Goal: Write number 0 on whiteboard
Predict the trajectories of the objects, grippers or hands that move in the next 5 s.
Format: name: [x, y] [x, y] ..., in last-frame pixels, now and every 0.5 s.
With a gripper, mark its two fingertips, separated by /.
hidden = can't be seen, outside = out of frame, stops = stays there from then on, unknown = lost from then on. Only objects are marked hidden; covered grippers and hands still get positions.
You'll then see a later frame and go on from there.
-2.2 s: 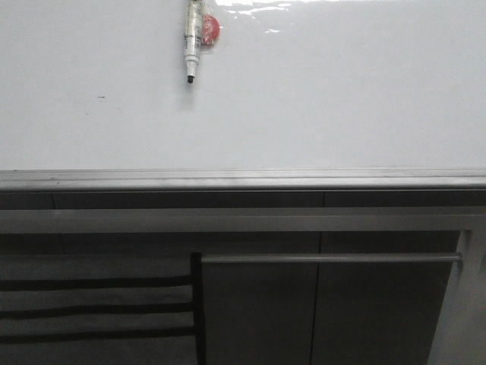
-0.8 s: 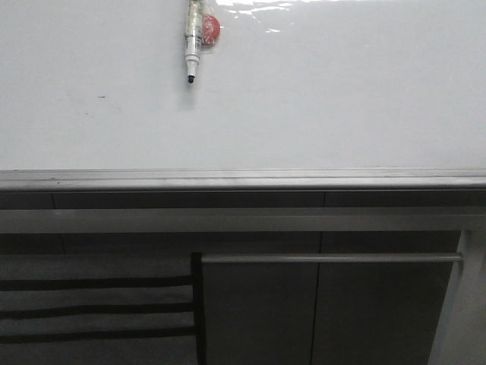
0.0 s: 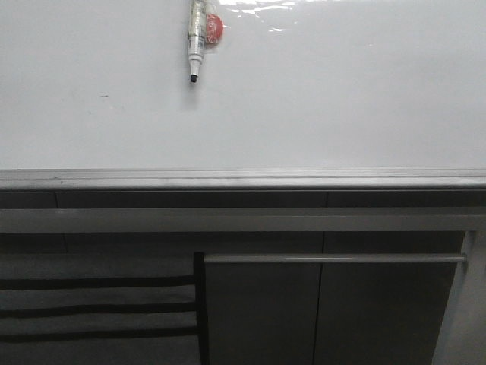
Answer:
white marker with red magnet: [197, 29] [197, 29] [197, 29] [197, 29] [197, 29] [197, 29] [197, 29] [203, 32] [235, 23] [281, 6] [334, 2]
left gripper: outside outside [190, 14]/[231, 18] outside [168, 26]/[235, 20] [175, 50]/[235, 40] [186, 56]/[238, 44] [192, 57]/[226, 52] [207, 55]/[233, 60] [232, 42]/[260, 56] [285, 38]/[319, 55]

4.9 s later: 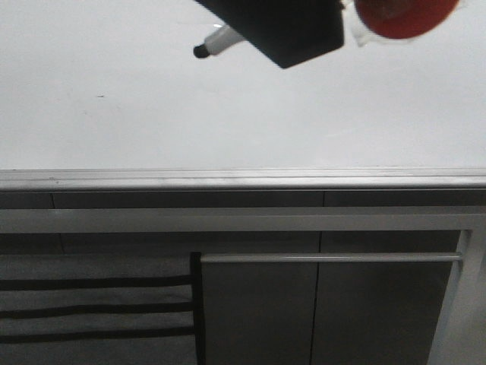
white marker with red magnet: [334, 2] hidden hidden hidden hidden hidden hidden hidden hidden [337, 17] [334, 47]
right gripper: outside outside outside outside outside outside outside outside outside [330, 16]/[339, 13] [323, 46]/[334, 41]

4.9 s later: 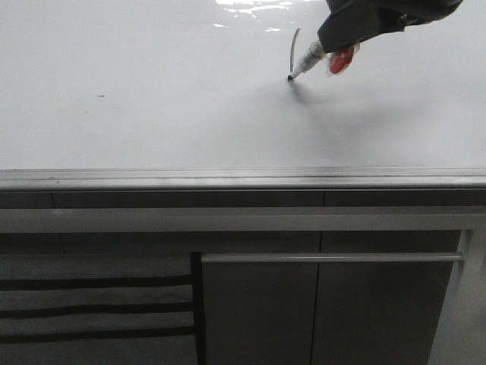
white marker with red magnet: [333, 44] [344, 56] [370, 63] [381, 55] [393, 27] [387, 1] hidden [329, 27] [330, 52] hidden hidden
right gripper: [322, 43]/[333, 38] [333, 56]/[344, 50] [359, 62]/[369, 57] [370, 55]/[381, 49] [387, 44]/[397, 39] outside outside [319, 27]/[330, 22] [320, 50]/[331, 45] outside outside

